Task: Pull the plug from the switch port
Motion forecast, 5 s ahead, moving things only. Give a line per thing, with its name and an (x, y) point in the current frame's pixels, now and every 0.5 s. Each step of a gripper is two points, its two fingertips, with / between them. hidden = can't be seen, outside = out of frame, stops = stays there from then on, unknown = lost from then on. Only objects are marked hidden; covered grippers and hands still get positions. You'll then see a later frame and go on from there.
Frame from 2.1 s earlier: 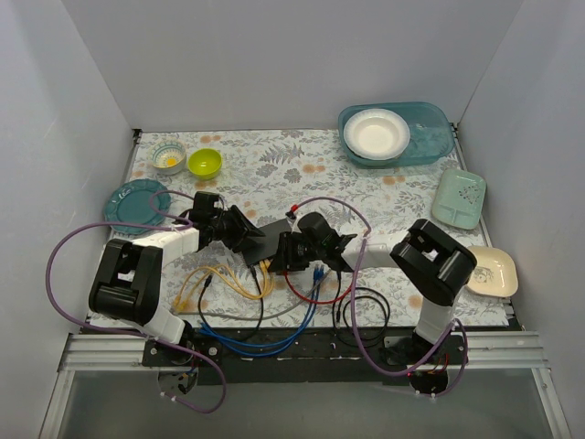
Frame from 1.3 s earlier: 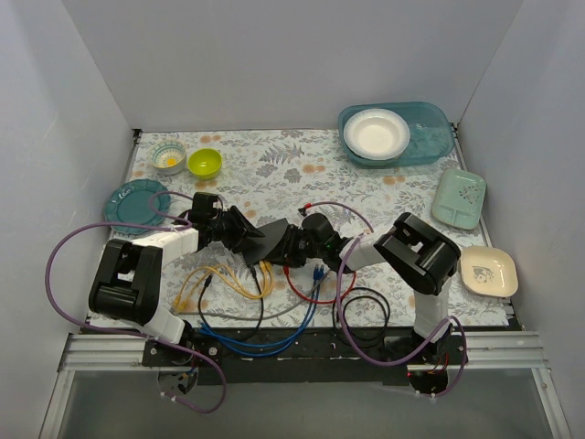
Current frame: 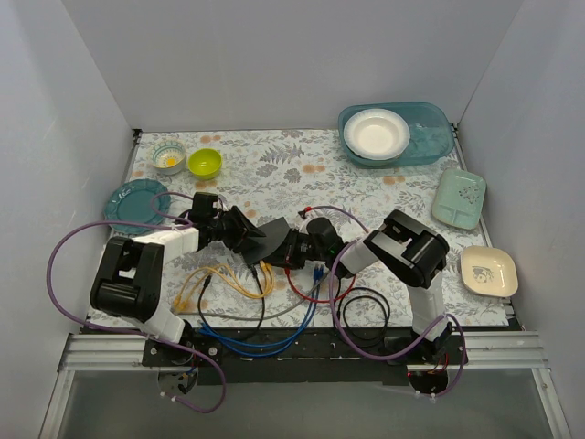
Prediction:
yellow cable: (224, 284) (227, 287) (237, 288) stops
black cable: (232, 305) (234, 306) (236, 306) (236, 306) (236, 306) (236, 306) (235, 305) (236, 305) (238, 307) (242, 309) (244, 310)
red cable: (320, 285) (324, 285) (336, 283) (342, 282) stops
robot's left gripper: (257, 244)/(265, 235) (256, 248)/(264, 239) (252, 254)/(260, 245) (251, 251)/(259, 242) (251, 250)/(259, 241) (251, 250)/(259, 241) (251, 251)/(259, 242) (250, 257)/(258, 248) (256, 265)/(263, 255) (252, 239)/(259, 229) (253, 245)/(260, 236)
robot's right gripper: (266, 261)/(268, 262) (270, 270)/(271, 271) (298, 264)/(301, 265) (275, 256)/(284, 256) (261, 265)/(269, 266) (259, 263)/(263, 265) (260, 260)/(264, 263) (261, 262)/(262, 262) (262, 262)/(262, 262) (269, 266)/(270, 266) (270, 266)/(273, 268)

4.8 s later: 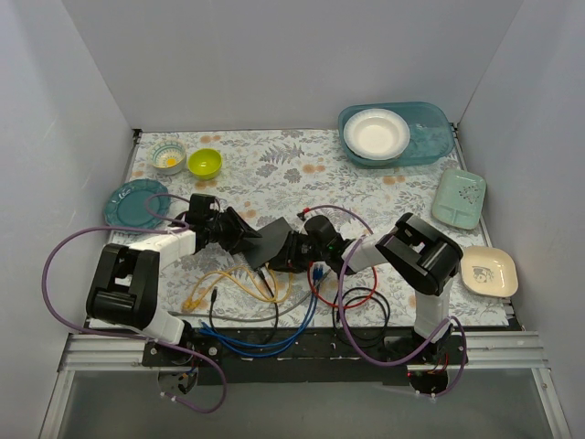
black network switch: (266, 242) (266, 242) (266, 242) (263, 240) (262, 239) (262, 238) (264, 232) (267, 229) (267, 229) (268, 218) (269, 215)
black cable: (244, 310) (244, 310) (244, 310) (243, 310) (243, 309) (242, 308) (238, 302) (236, 298) (236, 298) (239, 293) (239, 289)
robot's left gripper: (252, 245)/(260, 236) (253, 246)/(261, 237) (253, 246)/(261, 237) (253, 247)/(260, 238) (255, 255)/(262, 245) (257, 270)/(263, 260) (256, 260)/(263, 250) (240, 245)/(249, 234) (229, 264)/(237, 253) (256, 251)/(262, 242) (244, 246)/(252, 235)
robot's right gripper: (270, 266)/(273, 268) (267, 264)/(271, 267) (264, 261)/(271, 266) (263, 260)/(266, 263) (264, 261)/(264, 262) (264, 263)/(265, 263) (285, 281)/(285, 281) (277, 194)/(277, 195) (291, 198)/(291, 198) (304, 237)/(304, 237) (289, 180)/(289, 180)

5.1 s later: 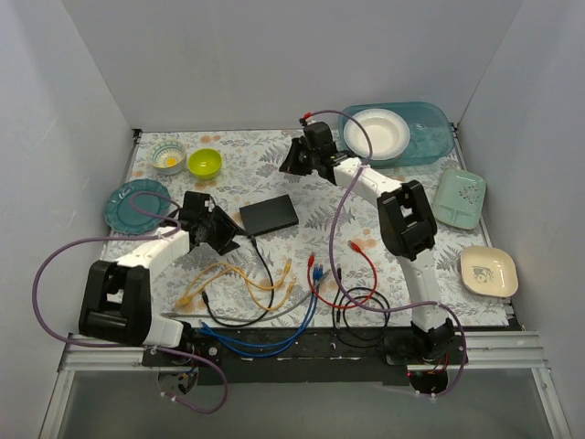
black network switch: (269, 215) (271, 220) (282, 237) (283, 236) (283, 236) (283, 236) (284, 236) (285, 235) (285, 235) (285, 232) (287, 224)
black cable: (239, 289) (238, 291) (235, 297) stops
robot's left gripper: (239, 245)/(247, 234) (233, 266)/(242, 255) (249, 256)/(256, 246) (247, 250)/(254, 239) (253, 249)/(256, 242) (253, 249)/(256, 243) (252, 253)/(256, 247) (255, 247)/(258, 242) (255, 247)/(257, 244) (255, 247)/(257, 244) (251, 258)/(253, 255)
robot's right gripper: (281, 170)/(281, 170) (279, 199)/(279, 199) (302, 221)/(303, 221) (278, 221)/(278, 222) (275, 235)/(275, 235) (274, 235)/(274, 235) (274, 235)/(274, 235) (274, 234)/(274, 234) (274, 233)/(274, 233) (272, 255)/(272, 255) (268, 242)/(268, 242)

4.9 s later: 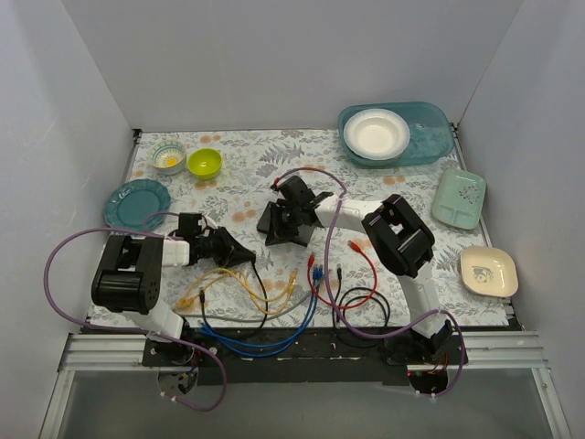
yellow cable: (236, 291) (238, 291) (238, 291) (238, 291) (238, 291) (217, 290) (137, 282) (137, 281) (139, 279) (138, 279) (131, 277)
yellow cable: (236, 286) (238, 286) (238, 286) (238, 286) (238, 286) (214, 285) (130, 275) (130, 275) (133, 273) (131, 273) (123, 271)
black cable: (235, 301) (231, 291) (234, 284) (234, 283) (234, 283) (219, 281) (145, 272) (140, 271) (142, 269) (140, 269) (133, 266)
red cable: (342, 282) (342, 282) (342, 282) (342, 282) (337, 277) (305, 265) (248, 268) (243, 265) (242, 265) (223, 256) (189, 235)
blue cable bundle: (269, 325) (269, 325) (269, 325) (269, 325) (269, 325) (250, 327) (217, 322) (216, 317) (217, 318) (215, 318) (207, 313)
coiled black cable: (360, 312) (360, 312) (360, 312) (360, 312) (360, 314) (310, 298) (235, 283) (228, 276) (228, 275) (216, 266) (175, 250)
grey cable: (252, 308) (252, 308) (252, 308) (252, 308) (252, 308) (232, 309) (169, 301) (167, 292) (167, 292) (163, 289) (144, 279)
robot's left gripper: (252, 257)/(254, 254) (220, 231)/(226, 225) (234, 230)/(244, 223) (362, 288)/(374, 291) (362, 307)/(371, 309) (282, 298)/(288, 294) (207, 290)/(212, 283) (197, 238)/(199, 233) (271, 277)/(274, 276) (245, 273)/(248, 269) (186, 255)/(187, 250)
robot's right gripper: (267, 243)/(267, 243) (288, 223)/(293, 222) (350, 264)/(353, 264) (367, 241)/(371, 241) (384, 236)/(388, 237) (384, 242)/(388, 242) (377, 253)/(380, 254) (376, 253)/(380, 254) (368, 254)/(371, 254) (365, 252)/(369, 252) (362, 249)/(365, 249)

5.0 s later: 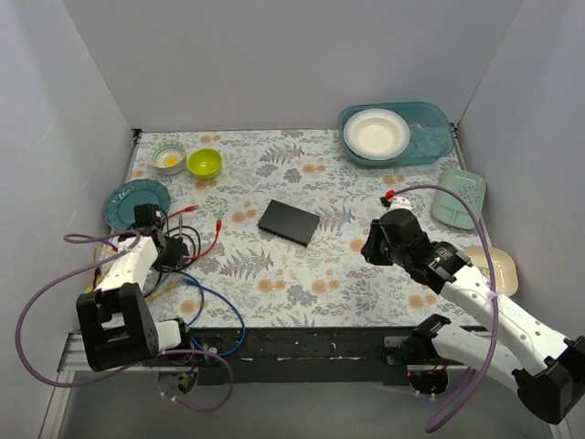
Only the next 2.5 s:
black network switch: (289, 222) (289, 222) (290, 223) (296, 233) (297, 238) (297, 239)
robot's left gripper: (186, 260)/(187, 256) (234, 212)/(238, 208) (255, 213)/(258, 209) (267, 232)/(270, 228) (262, 246)/(264, 241) (230, 212)/(252, 194)
robot's right gripper: (362, 250)/(366, 250) (347, 249)/(347, 249) (339, 253)/(339, 253) (326, 234)/(326, 234) (328, 234)/(328, 234) (318, 221)/(346, 217)

